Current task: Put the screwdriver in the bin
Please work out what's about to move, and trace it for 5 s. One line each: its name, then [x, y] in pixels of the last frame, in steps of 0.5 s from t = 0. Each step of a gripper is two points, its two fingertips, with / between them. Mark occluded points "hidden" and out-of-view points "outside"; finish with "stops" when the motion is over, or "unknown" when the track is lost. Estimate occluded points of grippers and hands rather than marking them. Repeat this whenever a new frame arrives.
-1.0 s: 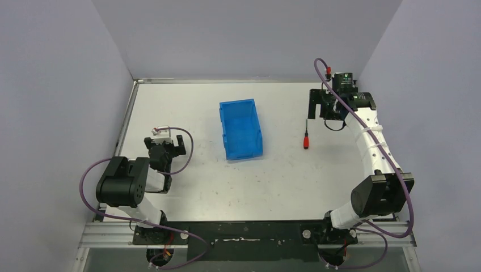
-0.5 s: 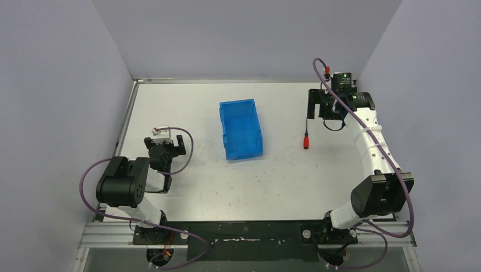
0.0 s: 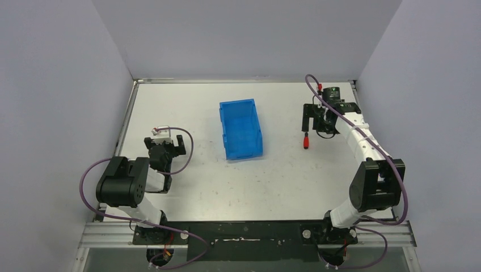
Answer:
red-handled screwdriver: [306, 135] [306, 135] [306, 135] [307, 135] [311, 129] [316, 116] [312, 113] [279, 111] [253, 112] [246, 121] [243, 131]
right gripper: [305, 131]/[317, 131] [301, 134]/[313, 135] [301, 141]/[312, 142] [304, 142]/[311, 143] [307, 135]/[314, 136] [313, 123]/[319, 124] [309, 121]/[316, 122] [276, 119]/[283, 120] [250, 121]/[257, 122] [242, 130]/[249, 131] [240, 139]/[247, 140]

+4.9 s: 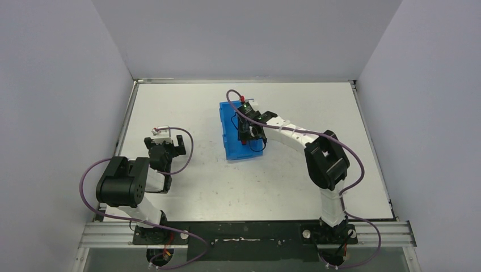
right gripper: [241, 139]/[247, 140] [238, 141]/[247, 141] [235, 140]/[246, 140] [229, 127]/[242, 127] [242, 117]/[255, 117] [280, 112]/[293, 113] [305, 115]/[318, 116] [311, 118]/[324, 118] stops

